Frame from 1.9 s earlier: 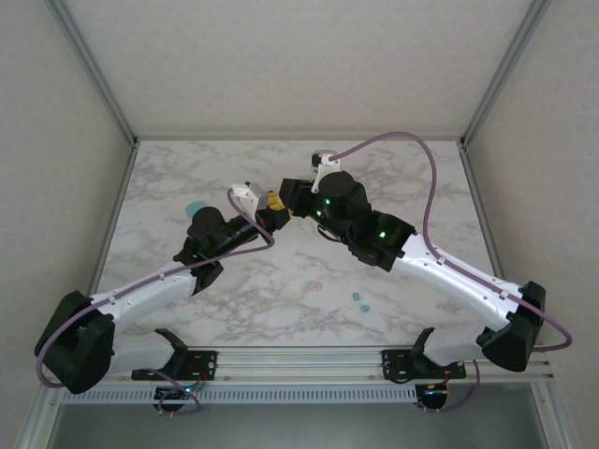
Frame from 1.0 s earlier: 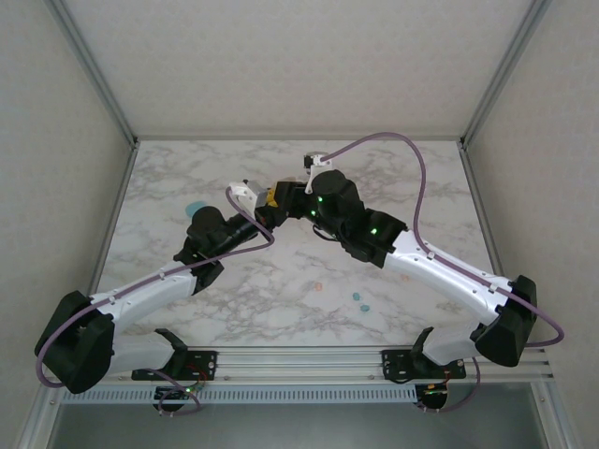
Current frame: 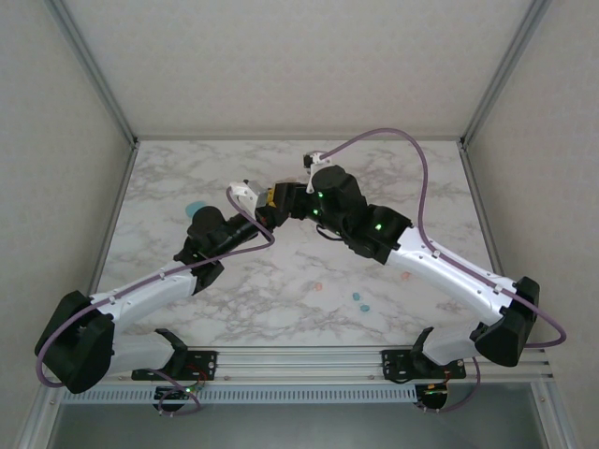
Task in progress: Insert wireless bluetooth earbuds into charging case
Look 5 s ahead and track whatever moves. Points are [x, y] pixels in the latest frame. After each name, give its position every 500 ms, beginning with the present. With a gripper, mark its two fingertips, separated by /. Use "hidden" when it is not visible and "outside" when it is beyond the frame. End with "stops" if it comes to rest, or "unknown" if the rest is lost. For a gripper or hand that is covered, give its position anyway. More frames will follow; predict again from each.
white charging case: hidden [294, 197] [296, 201] [298, 206] [300, 202] [313, 198] hidden hidden hidden hidden [314, 208]
robot's left gripper: [290, 193]/[294, 198] [292, 196]/[296, 201] [298, 207]/[301, 214] [299, 209]/[302, 215] [301, 206]/[304, 212] [313, 198]/[317, 200] [327, 204]/[331, 203] [326, 209]/[330, 207] [319, 210]/[326, 207] [305, 211]/[319, 208] [288, 205]/[305, 203]
robot's right gripper: [276, 185]/[290, 184] [291, 169]/[310, 169] [299, 168]/[317, 170] [295, 186]/[311, 187] [308, 191]/[327, 192] [372, 195]/[394, 205] [379, 207]/[400, 218] [380, 210]/[401, 221] [381, 211]/[402, 223] [399, 223]/[420, 238] [408, 242]/[428, 257]

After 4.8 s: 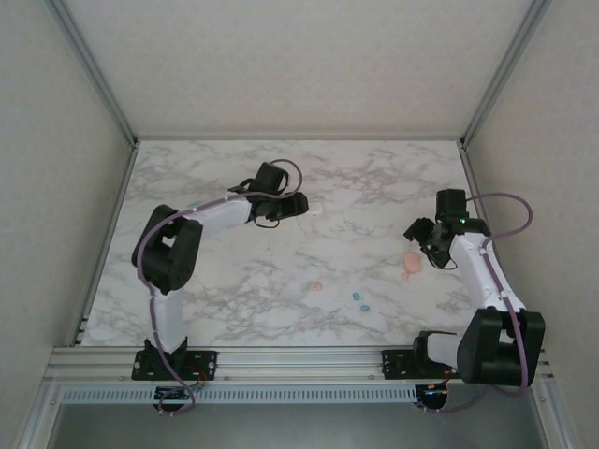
pink charging case: [412, 262] [412, 262] [410, 261] [408, 261] [405, 260] [364, 255] [338, 247] [333, 236] [328, 224] [315, 214] [310, 212]
robot's left gripper: [293, 210]/[309, 207] [281, 194]/[298, 193] [279, 193]/[296, 192] [278, 193]/[295, 192] [278, 193]/[295, 192] [261, 194]/[279, 192] [249, 192]/[267, 189] [249, 192]/[267, 189] [255, 192]/[272, 190] [277, 191]/[289, 193] [297, 202]/[307, 207]
robot's right gripper: [412, 234]/[432, 251] [403, 248]/[424, 262] [397, 255]/[418, 265] [394, 254]/[413, 261] [396, 255]/[409, 259] [349, 245]/[362, 245] [326, 253]/[344, 248] [328, 255]/[343, 249] [326, 242]/[337, 237] [310, 218]/[318, 208] [303, 218]/[311, 206]

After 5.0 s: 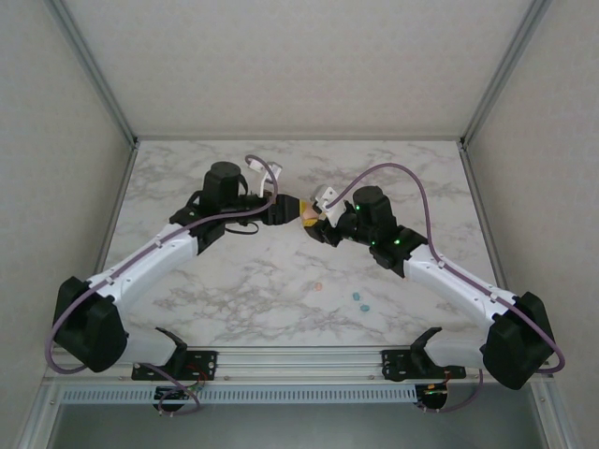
pink charging case: [310, 212] [310, 212] [305, 196] [299, 176] [298, 169] [299, 169] [299, 168] [299, 168] [297, 180] [295, 184] [293, 184]
robot's left gripper: [297, 202]/[307, 207] [304, 207]/[311, 210] [297, 190]/[301, 190] [292, 170]/[295, 167] [294, 167]/[296, 165] [295, 168]/[297, 165] [295, 167]/[297, 165] [293, 168]/[297, 164] [273, 169]/[284, 187] [286, 181]/[292, 201] [292, 181]/[295, 198]
robot's right gripper: [304, 218]/[311, 206] [302, 218]/[309, 206] [316, 209]/[339, 187] [315, 181]/[333, 156] [305, 192]/[316, 168] [301, 182]/[310, 160] [299, 179]/[306, 160] [299, 177]/[304, 163] [299, 188]/[301, 177] stops

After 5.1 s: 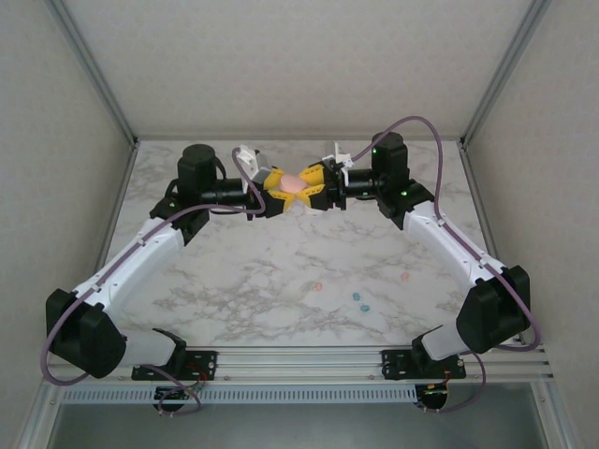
pink charging case: [293, 184] [293, 184] [293, 183] [294, 183] [295, 183] [295, 181] [295, 180] [291, 178] [282, 177] stops
robot's left gripper: [292, 181]/[295, 199] [293, 182]/[295, 197] [293, 182]/[296, 197] [293, 183]/[296, 196] [294, 183]/[296, 195] [294, 183]/[296, 194] [297, 187]/[298, 198] [291, 182]/[295, 193] [278, 184]/[284, 195] [279, 187]/[284, 198] [283, 188]/[288, 199]
robot's right gripper: [297, 193]/[298, 180] [297, 192]/[297, 179] [297, 192]/[297, 179] [297, 192]/[298, 178] [298, 193]/[299, 174] [299, 189]/[302, 169] [301, 170]/[309, 150] [308, 153]/[323, 143] [360, 203]/[374, 208] [406, 264]/[416, 275] [404, 262]/[413, 269]

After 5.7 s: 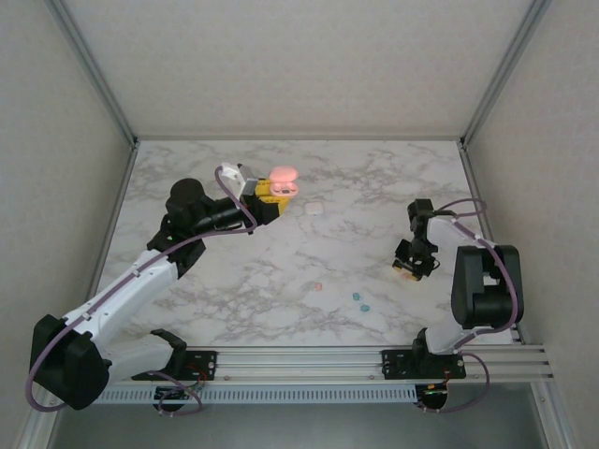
pink charging case: [284, 182] [284, 183] [284, 183] [284, 183] [283, 180] [283, 177] [284, 176] [287, 176] [271, 176] [243, 174] [227, 174]
pink earbud: [405, 276] [405, 276] [405, 276] [405, 276] [383, 245] [360, 214] [341, 194] [315, 260] [303, 305] stops
robot's left gripper: [283, 188]/[288, 199] [283, 189]/[288, 199] [283, 189]/[288, 200] [283, 190]/[288, 200] [283, 189]/[288, 199] [282, 186]/[288, 195] [282, 181]/[288, 190] [289, 186]/[294, 196] [276, 180]/[283, 189] [240, 175]/[250, 181] [225, 181]/[236, 187]
robot's right gripper: [400, 268]/[409, 273] [400, 270]/[409, 274] [400, 270]/[409, 274] [400, 270]/[407, 273] [396, 265]/[400, 267] [358, 200]/[361, 203] [341, 182]/[342, 185] [327, 178]/[328, 180] [337, 218]/[342, 220] [301, 280]/[310, 278] [302, 287]/[312, 282]

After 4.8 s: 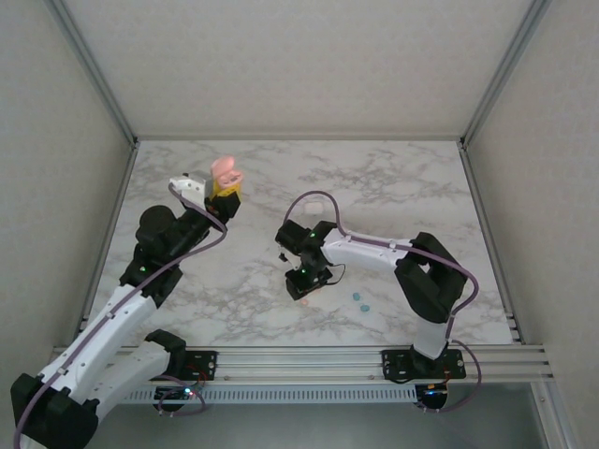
pink earbud: [318, 286] [318, 286] [318, 286] [316, 283] [314, 280] [314, 280] [311, 281] [304, 284] [299, 287] stops
robot's right gripper: [295, 294]/[304, 288] [312, 280]/[324, 278] [309, 286]/[320, 287] [302, 280]/[313, 280] [304, 274]/[315, 273] [305, 276]/[317, 273] [301, 281]/[311, 278] [297, 287]/[306, 284] [295, 277]/[306, 274] [291, 281]/[303, 279] [289, 284]/[300, 281]

